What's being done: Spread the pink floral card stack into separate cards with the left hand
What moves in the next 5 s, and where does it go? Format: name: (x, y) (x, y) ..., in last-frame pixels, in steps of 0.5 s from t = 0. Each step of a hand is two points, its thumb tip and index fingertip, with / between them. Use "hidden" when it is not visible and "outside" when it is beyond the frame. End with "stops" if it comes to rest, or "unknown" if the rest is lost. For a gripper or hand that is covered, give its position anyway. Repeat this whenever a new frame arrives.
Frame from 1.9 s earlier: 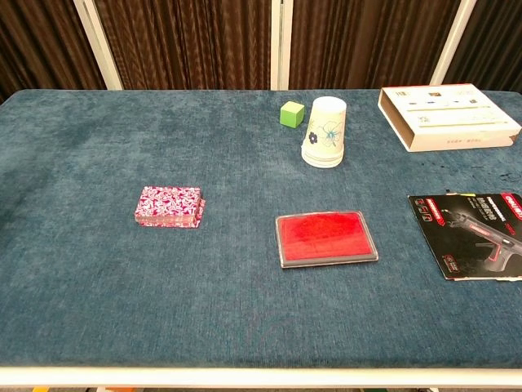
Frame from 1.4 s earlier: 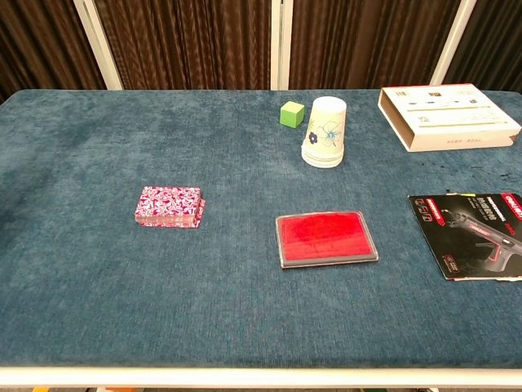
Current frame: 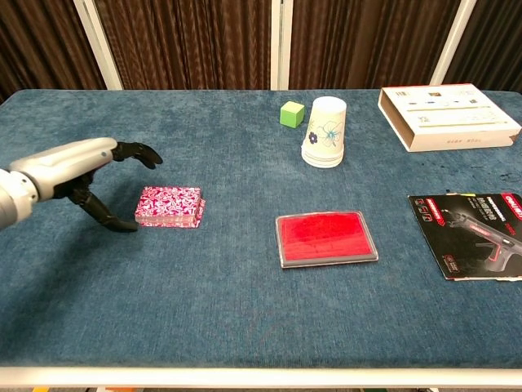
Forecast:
pink floral card packet: (168, 203) (168, 203) (168, 203) (169, 203) (169, 201) (170, 202) (170, 201) (170, 198) (148, 171) (109, 154) (94, 159)
left robot hand: (136, 227)/(161, 162) (147, 231)/(169, 166) (153, 228)/(174, 167) (159, 222)/(178, 166) (159, 218)/(177, 165) (159, 217)/(177, 166) (161, 217)/(176, 169) (162, 213)/(175, 166) (140, 187)/(150, 141) (102, 168)/(108, 125) (88, 170)/(94, 126)

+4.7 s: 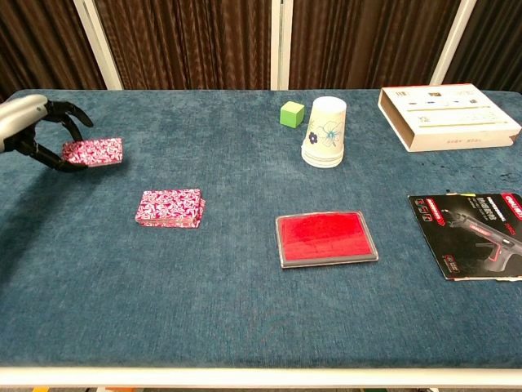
pink floral card packet: (92, 153) (95, 163) (96, 170) stops
left robot hand: (86, 167)/(91, 125) (89, 173)/(96, 128) (108, 185)/(121, 135) (145, 206)/(165, 152) (158, 218)/(175, 164) (160, 220)/(175, 167) (160, 221)/(175, 168) (162, 223)/(176, 171) (163, 222)/(177, 174) (164, 218)/(177, 172) (163, 218)/(173, 178)

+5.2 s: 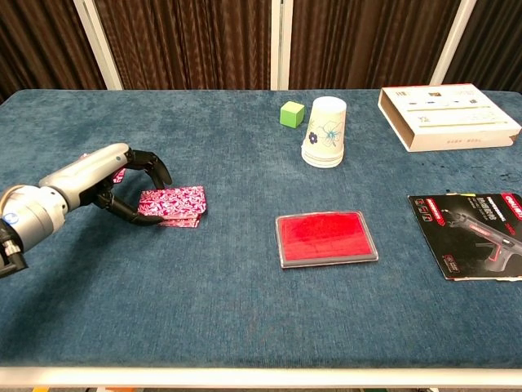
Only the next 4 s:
pink floral card packet: (172, 203) (171, 202) (170, 198) (169, 184) (169, 158) (195, 166) stops
left robot hand: (162, 219)/(170, 182) (162, 217)/(160, 194) (161, 212)/(157, 189) (159, 198)/(154, 176) (160, 171)/(153, 150) (182, 176)/(177, 151) (180, 173)/(179, 118) (165, 149)/(159, 78) outside

